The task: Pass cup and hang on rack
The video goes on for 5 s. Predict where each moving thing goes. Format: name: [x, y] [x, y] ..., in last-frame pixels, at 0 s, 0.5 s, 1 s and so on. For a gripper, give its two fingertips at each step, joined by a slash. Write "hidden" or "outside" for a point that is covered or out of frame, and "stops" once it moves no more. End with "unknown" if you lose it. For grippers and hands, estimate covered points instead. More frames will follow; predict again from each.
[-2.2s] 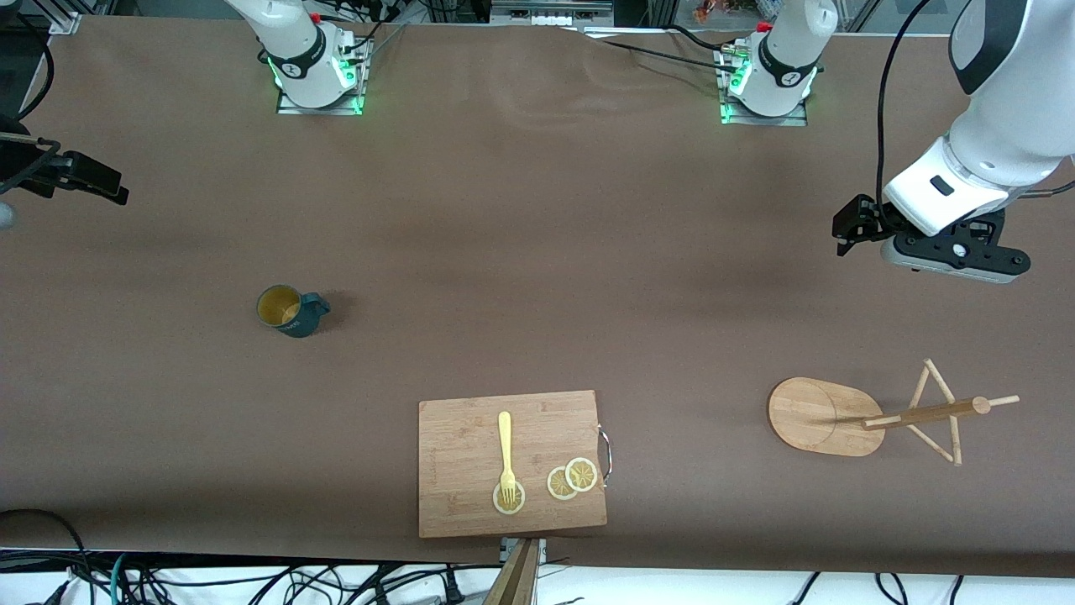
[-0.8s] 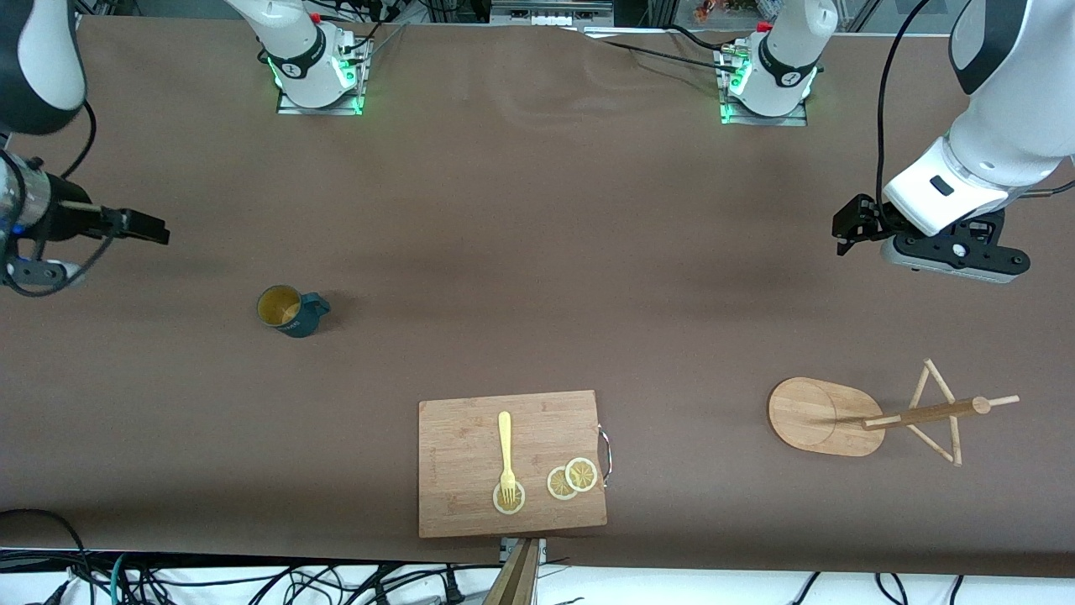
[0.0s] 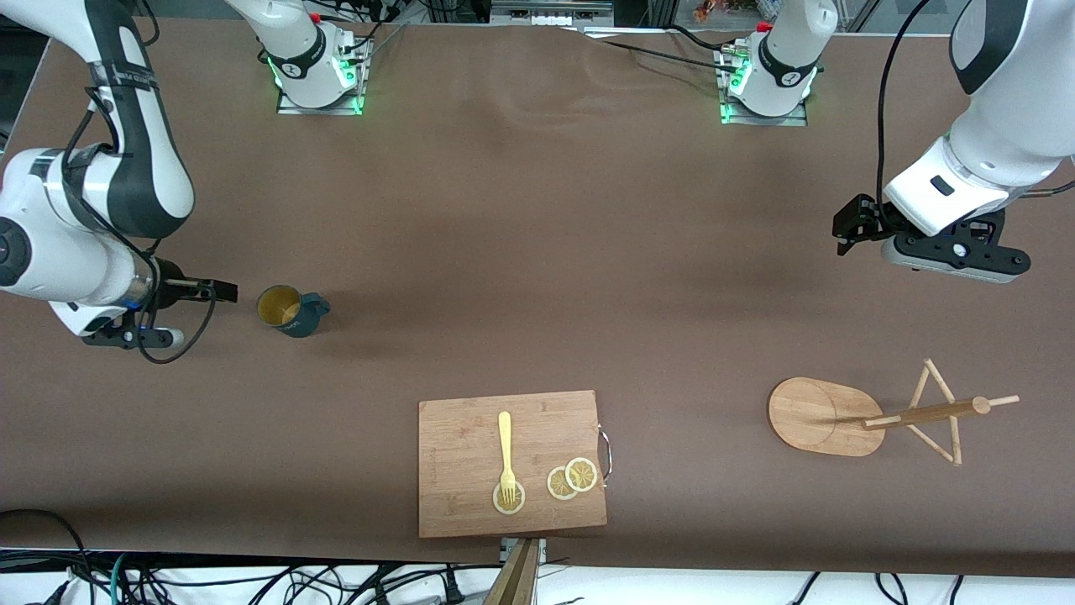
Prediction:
teal cup with yellow interior: [292, 311] [292, 311] [292, 311] [292, 311] [316, 314] [380, 321] [446, 325] [523, 308] [600, 291] [615, 272] [615, 272]
robot's right gripper: [181, 294]/[232, 297] [212, 304]/[259, 305] [229, 310]/[275, 310] [236, 311]/[278, 308] [259, 309]/[267, 308] [301, 325]/[303, 325] [428, 323]/[430, 323] [538, 304]/[539, 305] [579, 279]/[580, 280] [592, 262]/[593, 263] [579, 256]/[606, 267]

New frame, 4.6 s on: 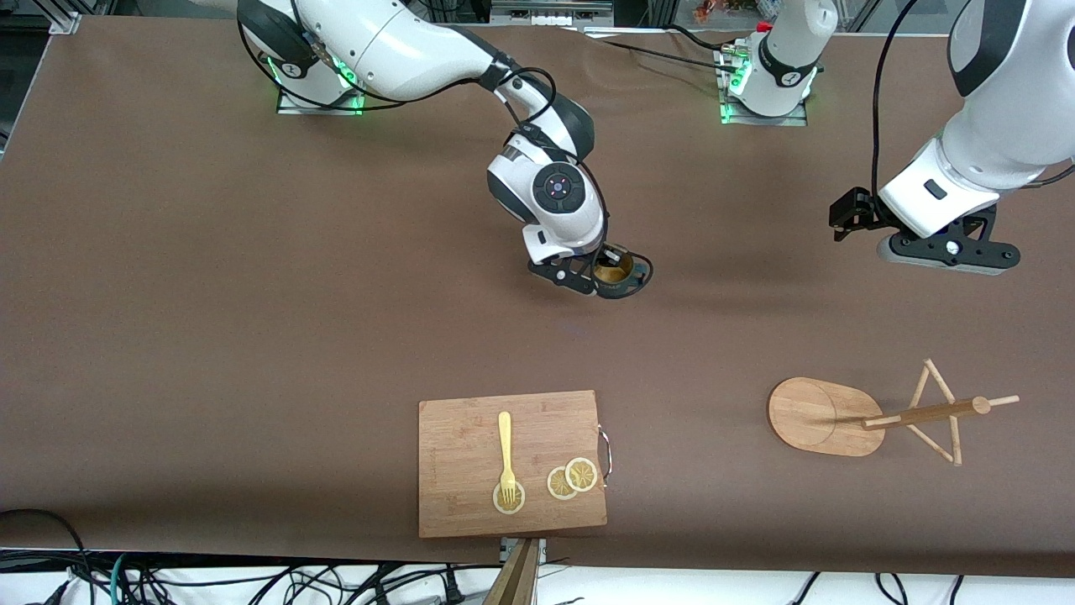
teal cup with yellow interior: [615, 272] [615, 272] [615, 272] [615, 272] [615, 272] [615, 272] [608, 275] [606, 281] [629, 293] [689, 288] [754, 270]
robot's left gripper: [838, 234]/[905, 243] [832, 235]/[897, 245] [805, 202]/[851, 235] [755, 220]/[778, 263] [683, 237]/[688, 282] [637, 252]/[643, 293] [622, 268]/[626, 299] [620, 278]/[621, 287] [643, 291]/[645, 301] [697, 284]/[698, 295] [768, 256]/[767, 266]
robot's right gripper: [593, 261]/[595, 262] [573, 256]/[605, 269] [475, 282]/[525, 292] [319, 326]/[374, 323] [174, 327]/[234, 321] [79, 270]/[146, 267] [60, 227]/[131, 224] [32, 196]/[107, 195] [21, 196]/[94, 194] [28, 199]/[101, 197] [31, 200]/[103, 199]

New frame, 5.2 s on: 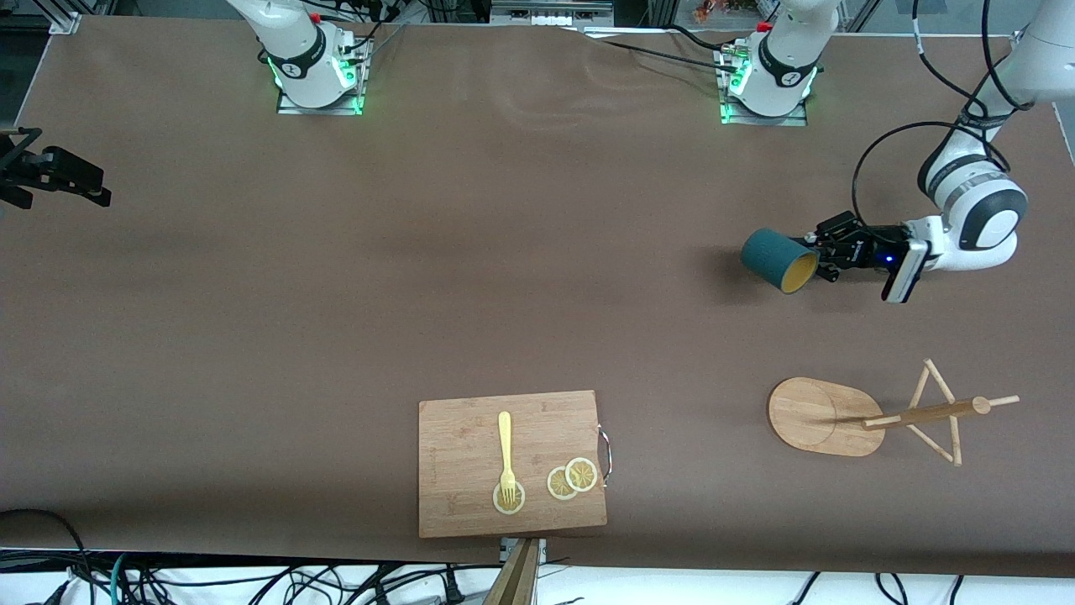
teal cup with yellow interior: [781, 261] [826, 279] [871, 297] [905, 318] [905, 342] [916, 355] [920, 370] stops
robot's left gripper: [790, 244]/[787, 253] [849, 235]/[841, 242] [896, 260]/[887, 263] [920, 291]/[909, 292] [922, 319]/[911, 320] [933, 330]/[922, 330] [939, 346]/[928, 345] [957, 346]/[925, 343] [965, 307]/[958, 309] [927, 270]/[976, 281] [845, 283]/[908, 300]

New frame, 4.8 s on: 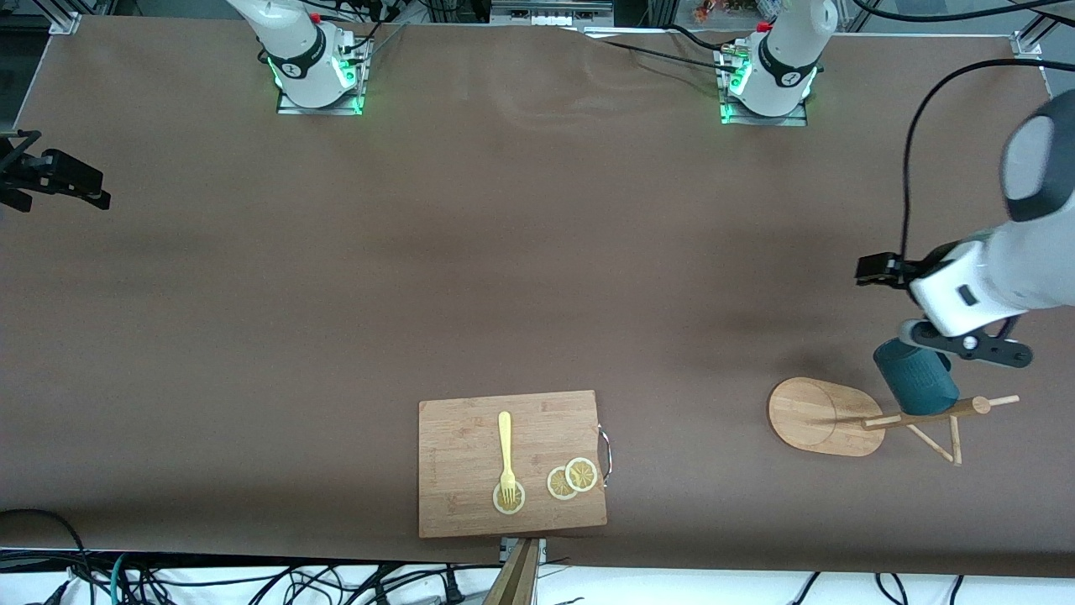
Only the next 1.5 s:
robot's left gripper: [863, 276]/[926, 292] [834, 265]/[897, 281] [853, 240]/[921, 251] [862, 230]/[929, 240]

